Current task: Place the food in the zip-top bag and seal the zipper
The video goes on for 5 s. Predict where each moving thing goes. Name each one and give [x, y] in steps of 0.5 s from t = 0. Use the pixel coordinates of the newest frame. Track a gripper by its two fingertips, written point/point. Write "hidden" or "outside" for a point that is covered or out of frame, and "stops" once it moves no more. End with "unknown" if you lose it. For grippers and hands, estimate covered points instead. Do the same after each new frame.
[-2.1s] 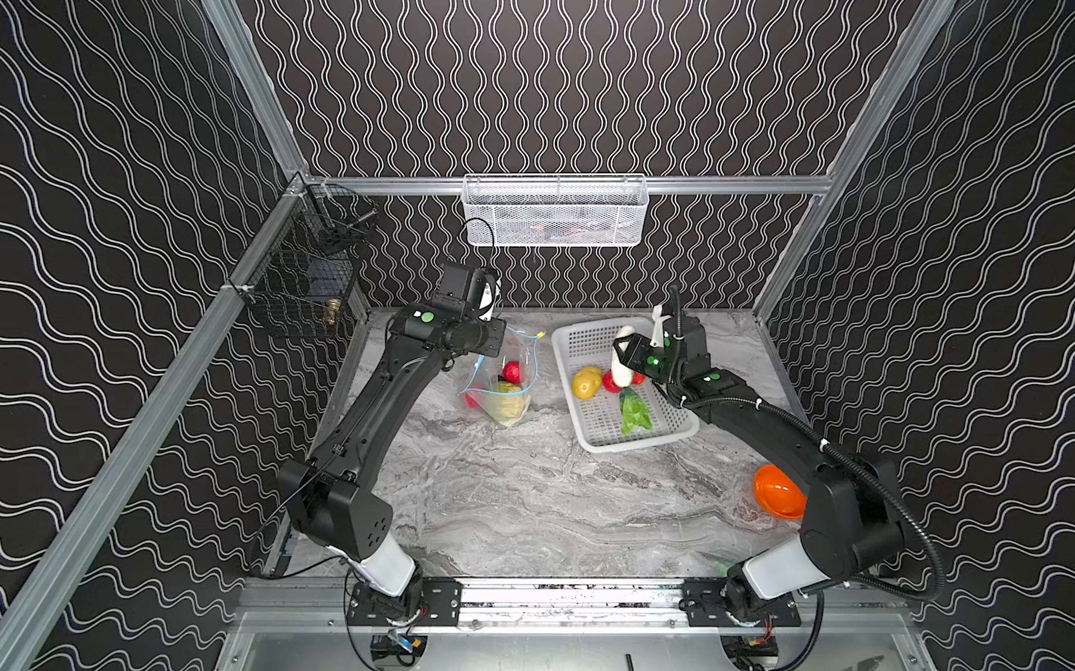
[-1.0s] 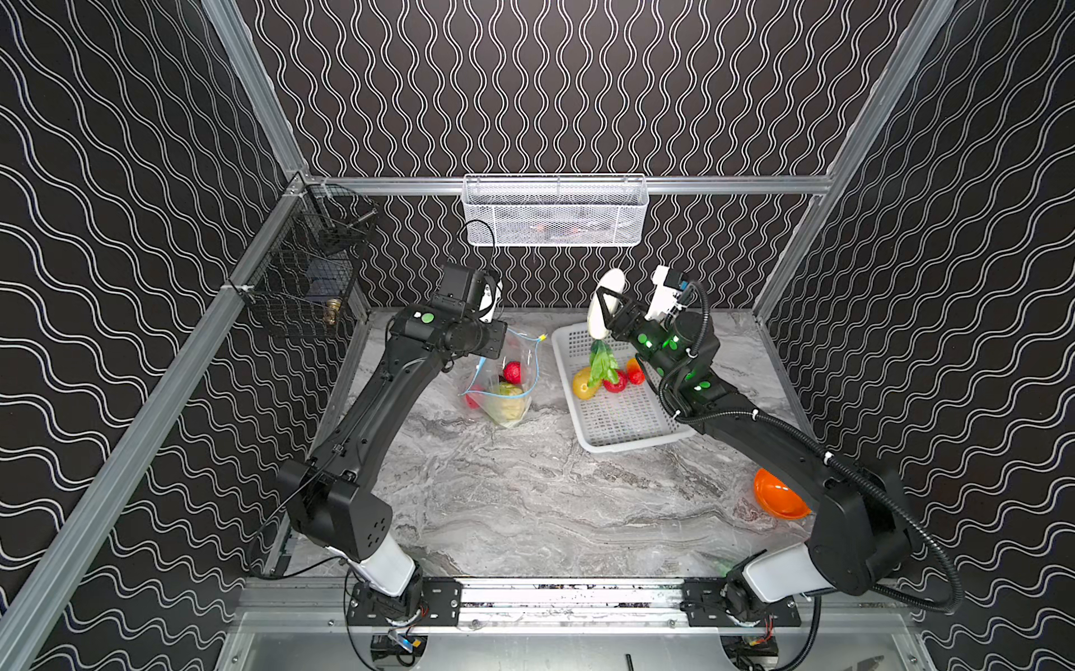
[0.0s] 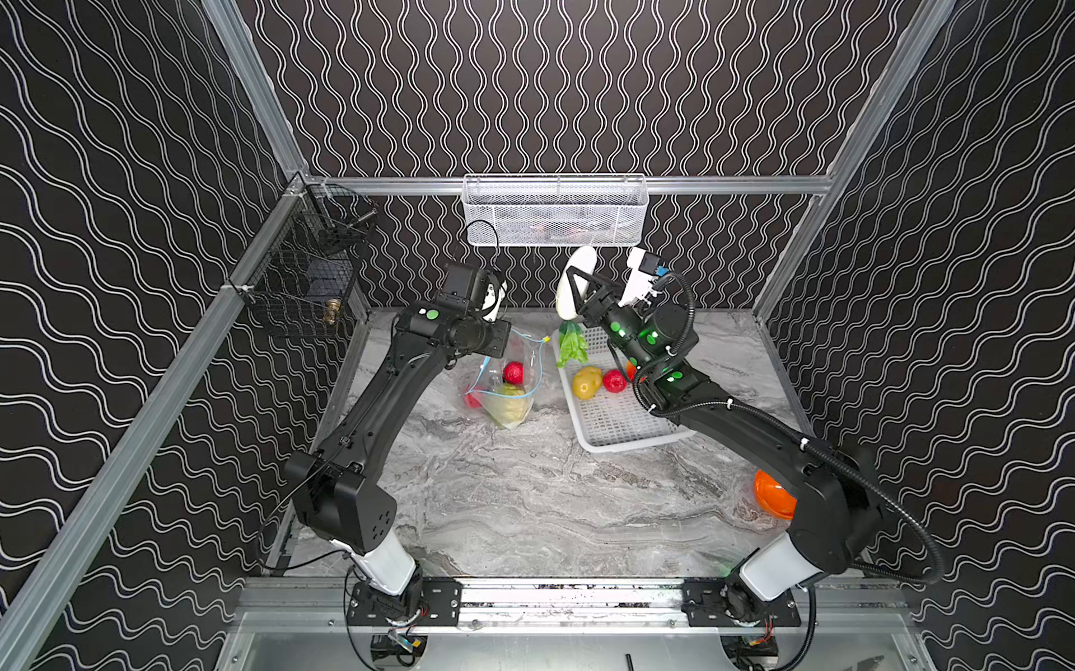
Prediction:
white radish with green leaves: [574, 302] [550, 304] [532, 308] [527, 315] [525, 317] [519, 320] [515, 334] [511, 346] [505, 354] [504, 364] [506, 370]
clear zip-top bag: [506, 379] [506, 379] [505, 379] [504, 379] [503, 379] [501, 378] [499, 377] [498, 373] [495, 366] [495, 359] [496, 355]
green cabbage: [507, 404] [507, 404] [507, 404] [507, 404] [507, 404] [507, 404] [505, 404] [503, 402] [501, 395] [501, 385] [502, 382]
small pink-red fruit: [475, 399] [475, 399] [475, 399] [475, 399] [475, 399] [474, 399] [473, 397] [471, 394] [471, 387] [472, 377] [473, 374]
left gripper: [485, 356]/[489, 356] [485, 356]/[489, 356] [485, 355]/[488, 355] [484, 354]/[487, 354] [483, 353]/[486, 353] [480, 352]/[483, 352] [478, 352]/[482, 352] [481, 347]/[484, 347] [482, 336]/[485, 336] [481, 326]/[484, 326] [481, 323]/[485, 323]
right gripper: [568, 270]/[586, 278] [545, 274]/[562, 281] [527, 281]/[544, 286] [522, 290]/[539, 295] [520, 293]/[537, 297] [514, 298]/[530, 302] [509, 315]/[526, 317] [502, 329]/[521, 329] [496, 341]/[514, 335] [493, 349]/[510, 339] [501, 353]/[512, 335]

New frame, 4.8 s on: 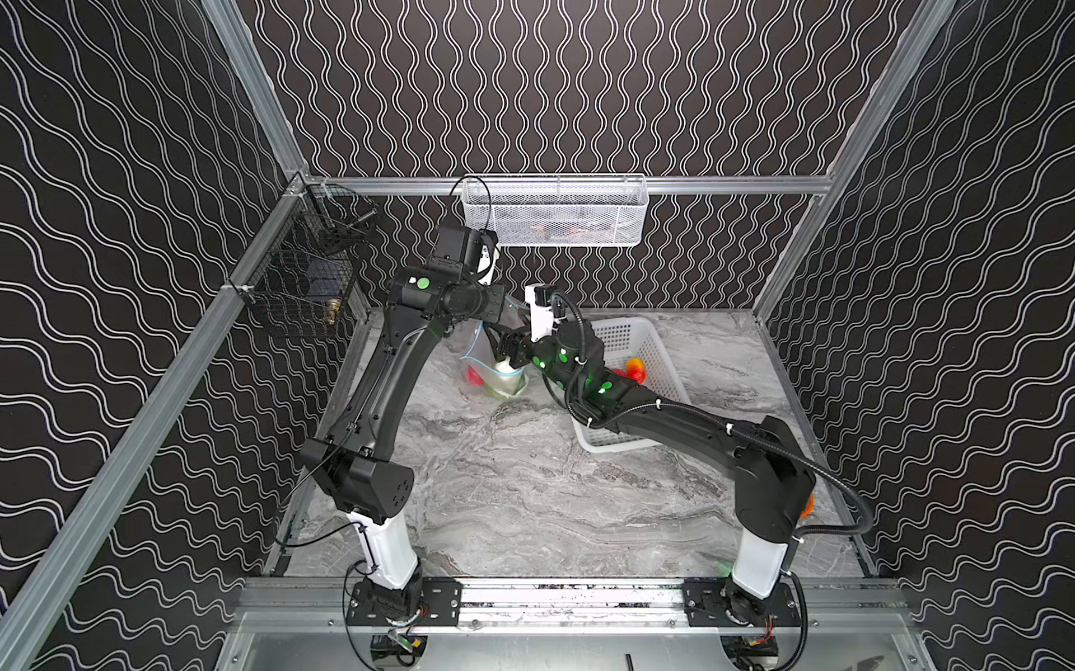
white radish with green leaves: [506, 369] [506, 371] [502, 370] [485, 363] [497, 376] [514, 391] stops
clear zip-top bag: [495, 356] [497, 354] [494, 354] [473, 350] [477, 371] [492, 386] stops
green cabbage: [502, 382] [502, 382] [499, 382] [469, 375] [468, 390] [481, 403] stops
small pink-red fruit: [474, 374] [472, 374] [470, 377] [440, 377] [439, 403] [450, 419] stops
round crimson fruit: hidden [509, 354] [506, 356] [477, 347] [465, 368] [470, 384] stops
left gripper: [480, 322]/[484, 322] [483, 323]/[486, 323] [478, 324]/[481, 324] [459, 329]/[462, 329] [477, 350]/[480, 350] [500, 362]/[503, 362] [500, 362]/[504, 362] [498, 364]/[501, 364] stops
right gripper: [494, 354]/[511, 337] [511, 352]/[513, 332] [514, 352]/[514, 332] [502, 341]/[504, 325] [517, 349]/[519, 331] [537, 354]/[541, 337] [558, 350]/[564, 334] [573, 362]/[582, 343] [580, 379]/[586, 357] [589, 388]/[579, 366] [596, 394]/[573, 372]

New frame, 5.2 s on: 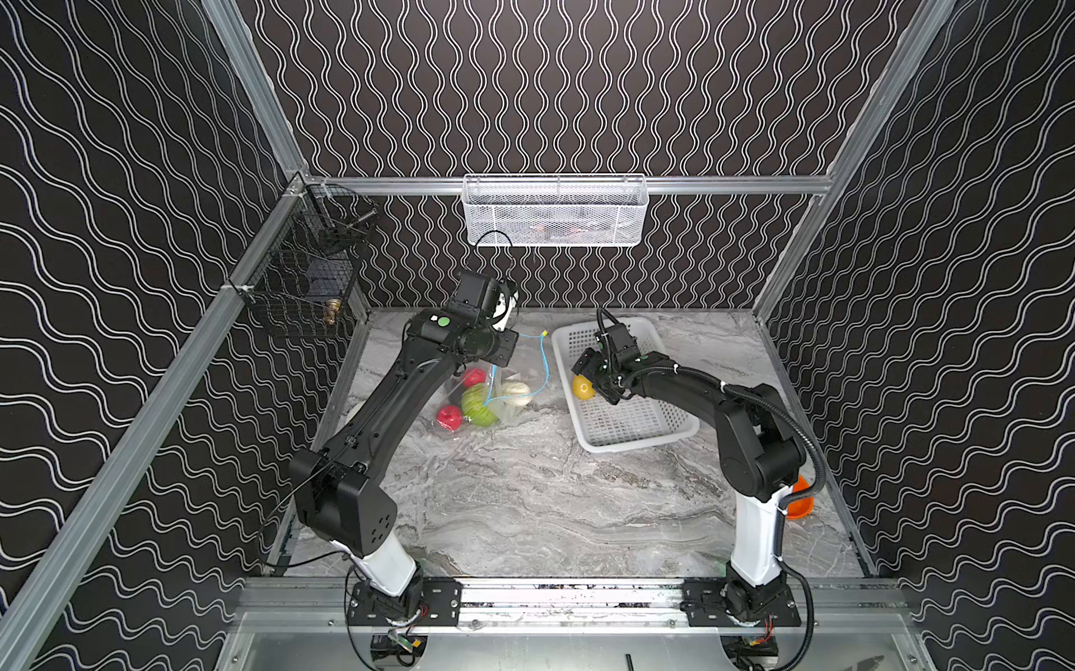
yellow mango: [584, 386] [584, 384] [583, 382] [586, 376] [590, 369] [596, 359] [601, 352] [592, 344] [568, 344] [544, 349] [523, 356]
right gripper: [596, 393]/[573, 371] [595, 391]/[571, 369] [591, 388]/[569, 371] [594, 381]/[574, 364] [596, 374]/[578, 357] [600, 362]/[586, 346] [601, 354]/[593, 337] [588, 343]/[585, 327] [562, 343]/[559, 327] [536, 350]/[537, 335] [513, 360]/[519, 343]

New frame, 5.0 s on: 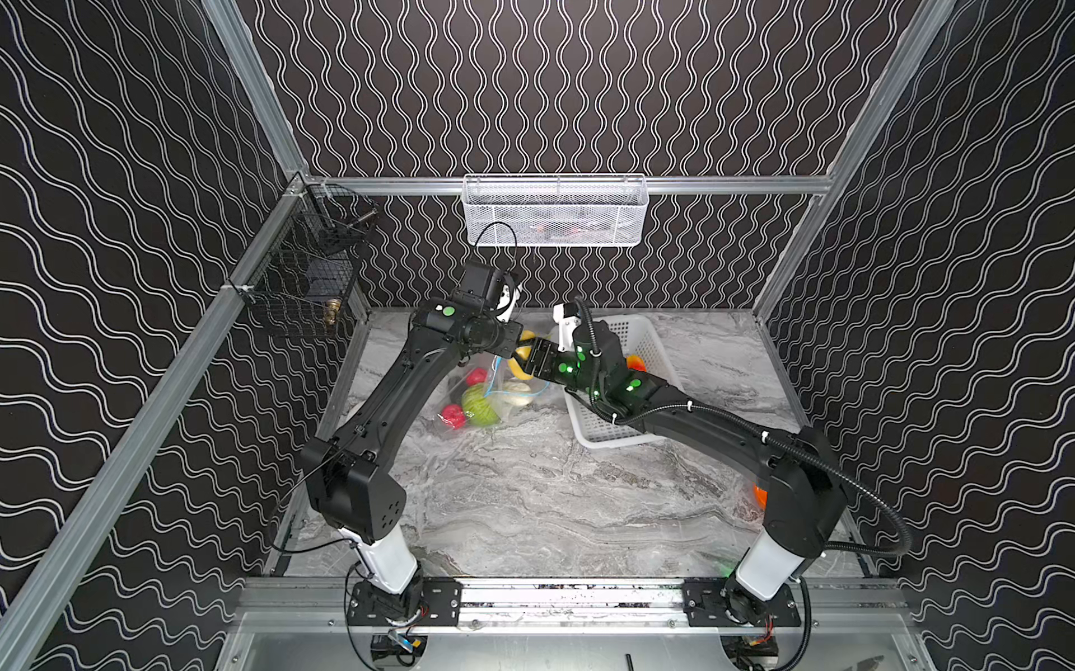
yellow mango: [524, 356] [516, 365] [512, 373] [508, 374] [504, 374] stops
right gripper: [514, 359]/[519, 342] [507, 368]/[513, 349] [503, 373]/[506, 352] [510, 375]/[512, 350] [522, 374]/[521, 347] [535, 372]/[532, 344] [554, 371]/[556, 342] [577, 362]/[584, 334] [585, 362]/[594, 336] [589, 362]/[602, 339] [598, 366]/[611, 342]

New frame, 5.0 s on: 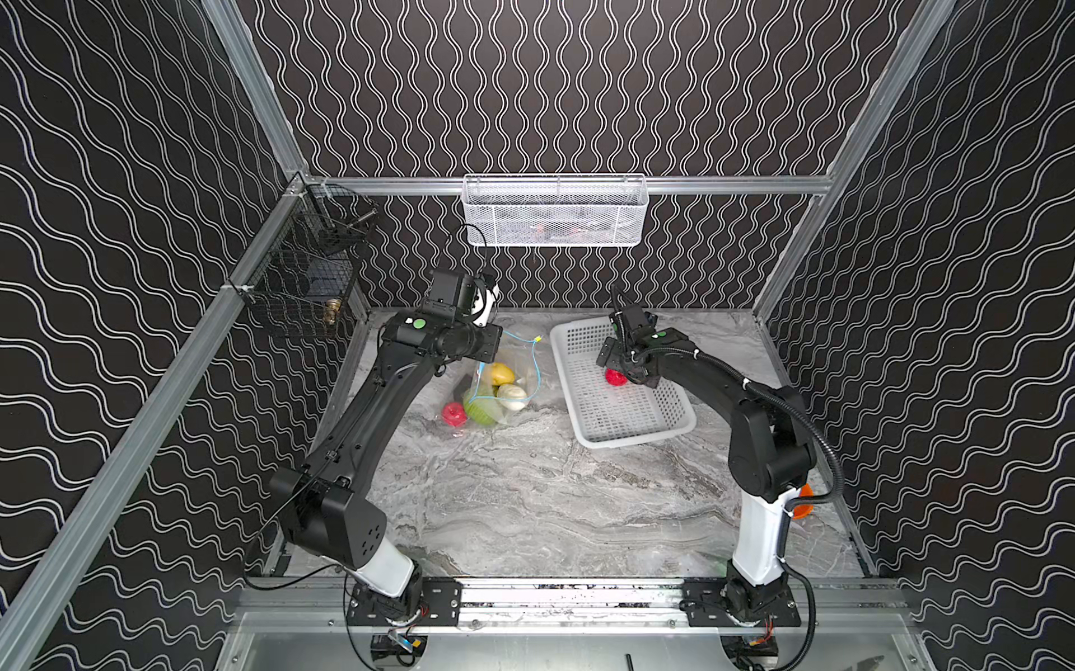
red apple: [615, 374] [615, 374] [615, 379] [615, 382] [615, 384] [615, 383] [618, 373] [620, 357] [603, 344] [582, 339] [553, 343]
right gripper: [598, 366]/[611, 342] [617, 375]/[599, 361] [623, 381]/[600, 366] [625, 388]/[600, 371] [623, 391]/[603, 376] [623, 389]/[605, 376] [626, 380]/[608, 366] [625, 363]/[610, 348] [604, 352]/[597, 336] [582, 349]/[579, 329] [554, 354]/[549, 332]

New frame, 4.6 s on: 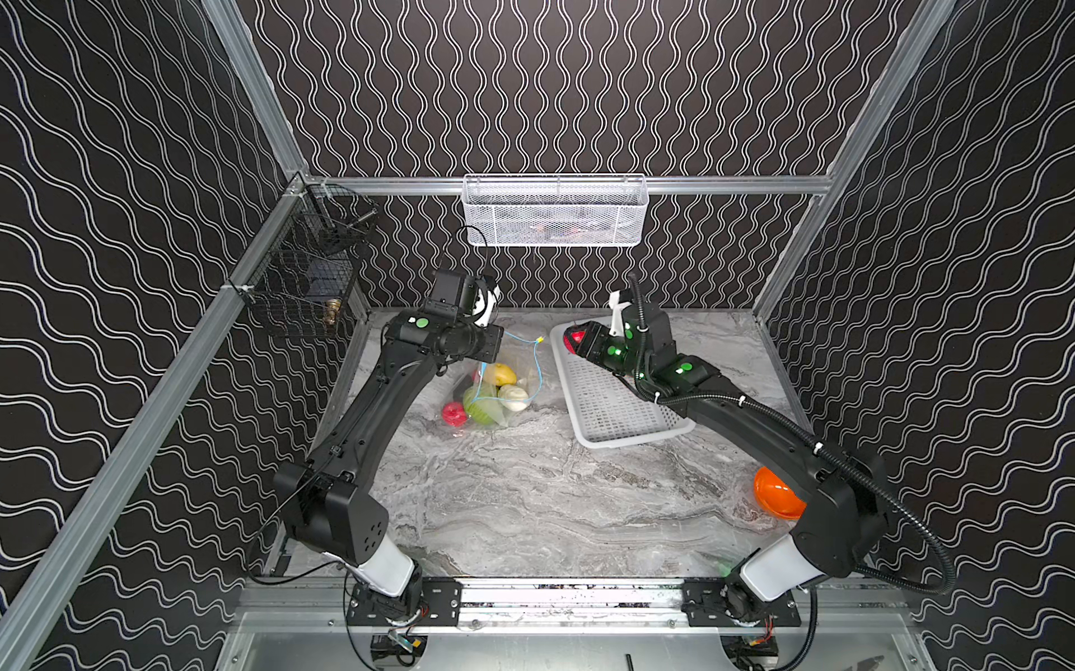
red apple: [574, 339] [545, 344] [519, 350] [512, 357] [509, 362] [510, 358] [510, 355] [506, 360] [497, 371] [489, 382] [487, 384]
right gripper: [576, 349]/[571, 329] [546, 355]/[541, 333] [521, 362]/[516, 339] [513, 368]/[509, 347] [509, 374]/[506, 352] [509, 371]/[507, 348] [509, 368]/[508, 345] [511, 372]/[508, 348] [515, 379]/[506, 355] [518, 386]/[504, 363] [533, 380]/[521, 356]

